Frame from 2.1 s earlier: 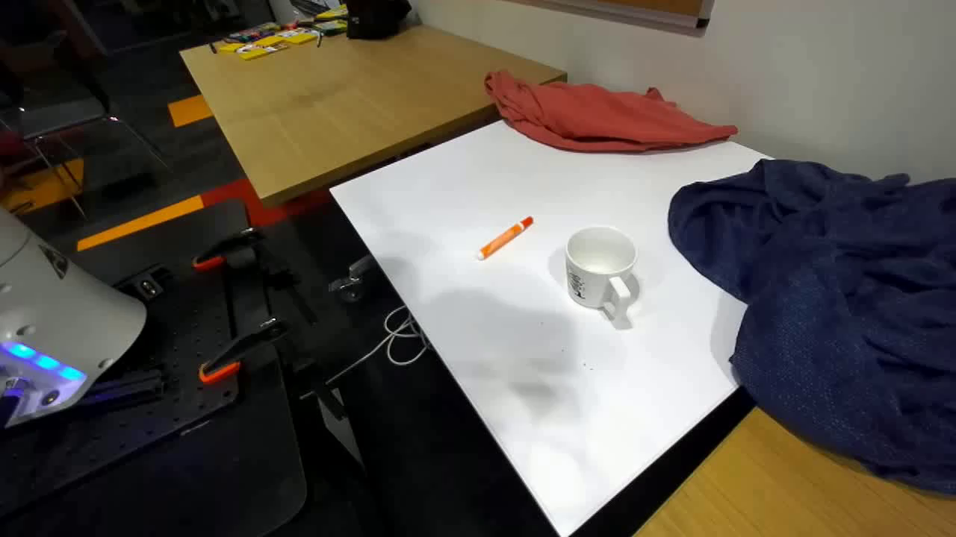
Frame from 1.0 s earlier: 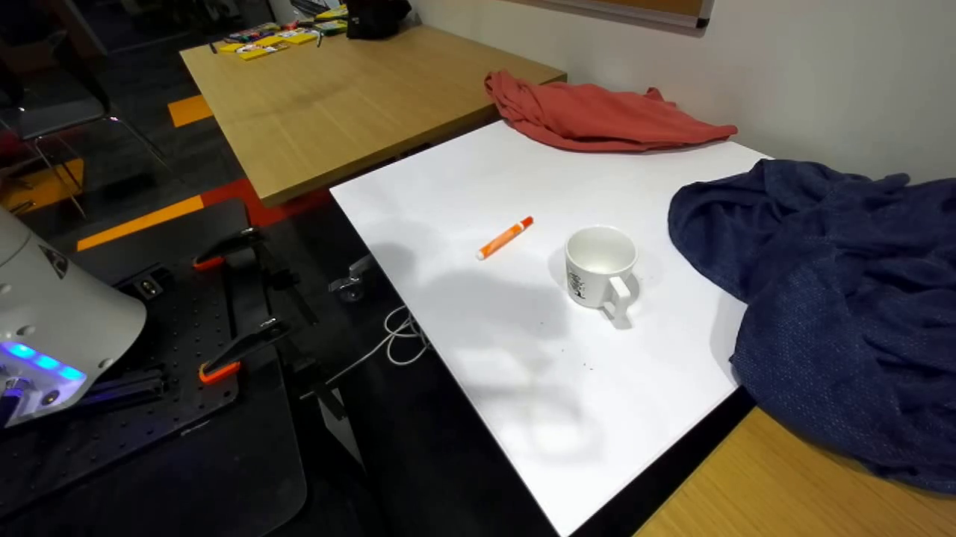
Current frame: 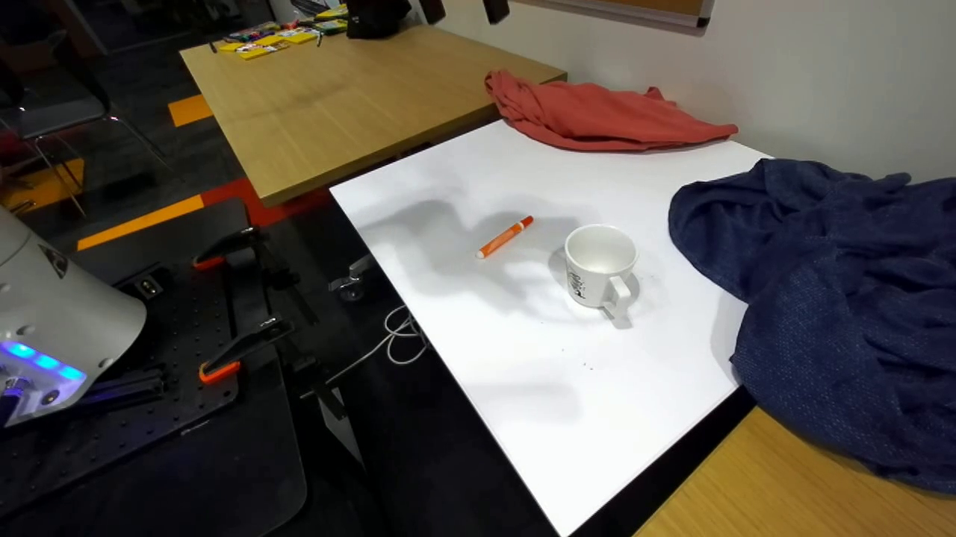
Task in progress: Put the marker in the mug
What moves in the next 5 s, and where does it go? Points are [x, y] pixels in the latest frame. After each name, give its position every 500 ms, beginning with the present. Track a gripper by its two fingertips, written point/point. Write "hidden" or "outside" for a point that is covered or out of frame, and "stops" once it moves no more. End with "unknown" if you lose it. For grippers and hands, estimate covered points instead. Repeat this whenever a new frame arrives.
gripper: [502, 22]/[443, 24] [492, 103]/[441, 91] [493, 103]/[442, 91] [481, 120]/[433, 107] [474, 153]/[433, 140] [479, 184]/[441, 168] [498, 201]/[461, 183] [517, 219]/[481, 200] [518, 231]/[483, 212] [519, 239]/[490, 222] [511, 238]/[503, 233]

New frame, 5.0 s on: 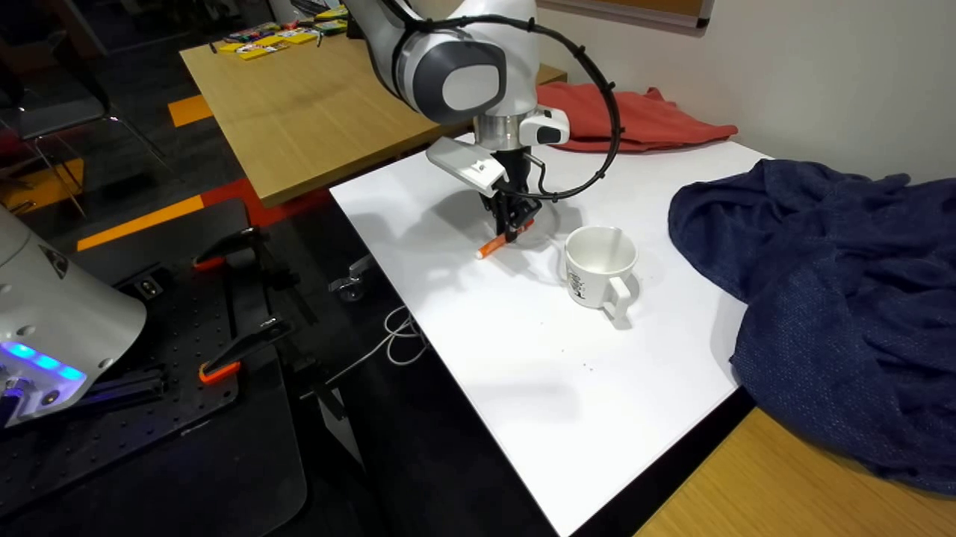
orange marker: [505, 239] [509, 233] [538, 180] [583, 140] [595, 136] [619, 144] [639, 154] [635, 177] [632, 201] [627, 221] [617, 231]
gripper: [511, 238]/[503, 233] [513, 234]/[507, 230] [543, 182]/[536, 178] [590, 138]/[585, 133] [601, 137]/[596, 132] [637, 130]/[636, 126] [633, 158]/[637, 154] [623, 202]/[631, 199] [619, 216]/[628, 214] [620, 220]/[629, 217] [610, 218]/[643, 209]

